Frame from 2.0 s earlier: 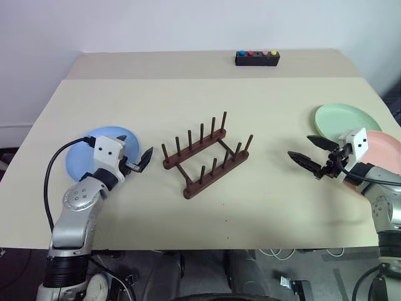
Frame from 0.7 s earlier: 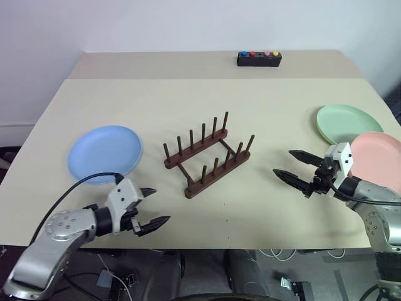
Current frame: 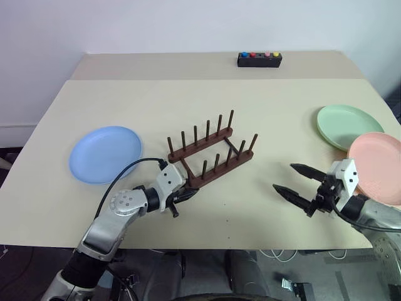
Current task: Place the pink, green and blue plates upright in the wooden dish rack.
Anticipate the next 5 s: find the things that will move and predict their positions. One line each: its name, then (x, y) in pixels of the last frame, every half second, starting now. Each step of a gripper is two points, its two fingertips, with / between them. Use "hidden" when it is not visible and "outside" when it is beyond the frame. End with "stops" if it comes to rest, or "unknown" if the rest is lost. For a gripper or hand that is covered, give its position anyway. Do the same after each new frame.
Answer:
wooden dish rack: (212, 152) (240, 156) (253, 150) (251, 149) (253, 150) (254, 151) (253, 151) (250, 142) (248, 136) stops
left gripper: (187, 180)/(199, 189) (210, 177)/(217, 186) (221, 168)/(225, 176) (218, 168)/(222, 175) (216, 172)/(219, 177) (215, 176)/(217, 179) (222, 177)/(224, 179) (222, 167)/(223, 170) (218, 161)/(219, 163) (222, 169)/(223, 171) (237, 182)/(239, 184)
right gripper: (290, 164)/(273, 184) (286, 183)/(270, 206) (287, 186)/(269, 209) (286, 188)/(269, 210) (287, 187)/(277, 199) (288, 185)/(285, 189) (286, 176)/(284, 178) (282, 163)/(280, 165) (280, 158)/(278, 160) (295, 162)/(290, 164) (348, 168)/(330, 170)

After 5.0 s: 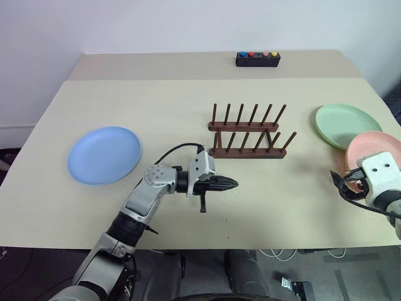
pink plate: (382, 167) (388, 164) (393, 120) (345, 86) (291, 75) (293, 82) (292, 93) (292, 115) (292, 116) (287, 114) (287, 114)
left gripper: (237, 182)/(239, 184) (237, 181)/(238, 183) (238, 181)/(239, 183) (234, 176)/(236, 178) (231, 175)/(232, 177) (231, 174)/(232, 176) (231, 174)/(232, 176) (231, 174)/(232, 176) (231, 175)/(232, 177) stops
right gripper: (348, 168)/(330, 170) (365, 174)/(362, 176) (363, 145)/(359, 147) (333, 109)/(327, 112) (303, 90)/(296, 93) (304, 92)/(298, 94) (305, 94)/(297, 98) (317, 88)/(301, 97) (347, 84)/(326, 93) (361, 120)/(333, 135) (345, 138)/(333, 148)

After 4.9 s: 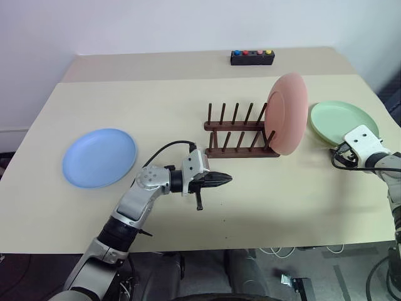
green plate: (345, 125) (362, 122) (390, 25) (280, 37) (253, 66) (253, 82) (255, 87) (257, 91) (256, 98) (255, 108) (255, 112)
left gripper: (231, 177)/(232, 179) (229, 178)/(230, 180) (230, 178)/(231, 180) (228, 178)/(229, 180) (224, 177)/(226, 179) (224, 177)/(225, 179) (225, 177)/(226, 179) (225, 177)/(226, 179) (225, 177)/(226, 179) (225, 177)/(226, 179) (201, 165)/(207, 168)
right gripper: (345, 137)/(330, 149) (348, 139)/(344, 144) (363, 48)/(356, 52) (276, 69)/(269, 72) (256, 92)/(250, 94) (257, 102)/(251, 104) (259, 105)/(253, 107) (261, 107)/(256, 109) (264, 105)/(255, 111) (269, 100)/(254, 113) (264, 98)/(248, 121)

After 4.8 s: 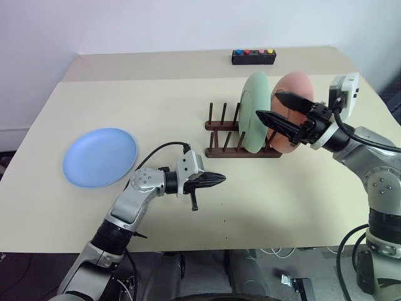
blue plate: (100, 157) (100, 157) (100, 157) (107, 143) (119, 120) (131, 97) (172, 61) (206, 47) (211, 52) (210, 50) (201, 43)
left gripper: (225, 177)/(226, 179) (165, 148)/(178, 153) (104, 119)/(129, 127) (77, 111)/(101, 115) (84, 98)/(99, 100) (90, 86)/(97, 85) (126, 48)/(131, 46) (157, 29)/(163, 28) (160, 33)/(171, 33) (81, 36)/(118, 26) (102, 88)/(132, 89)
right gripper: (274, 93)/(256, 112) (249, 105)/(236, 134) (224, 116)/(216, 156) (217, 118)/(210, 160) (216, 110)/(208, 151) (216, 103)/(206, 142) (209, 90)/(200, 128) (204, 91)/(199, 119) (203, 102)/(205, 108) (203, 100)/(204, 106) (200, 87)/(194, 93)

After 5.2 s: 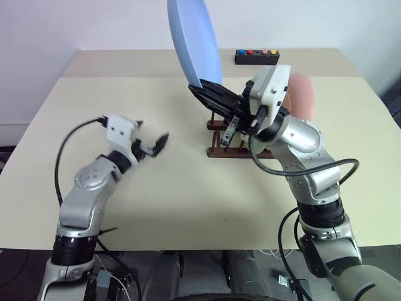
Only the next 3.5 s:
blue plate: (195, 39) (209, 67) (217, 84) (221, 90) (226, 114) stops
left gripper: (143, 121)/(169, 133) (167, 141)/(189, 157) (182, 153)/(202, 172) (184, 154)/(204, 174) (185, 153)/(204, 173) (185, 153)/(204, 173) (177, 150)/(196, 169) (177, 154)/(195, 173)
right gripper: (199, 79)/(189, 86) (212, 90)/(203, 95) (220, 97)/(214, 99) (223, 100)/(217, 101) (234, 93)/(210, 105) (237, 83)/(214, 100) (285, 90)/(257, 118) (316, 150)/(291, 173)

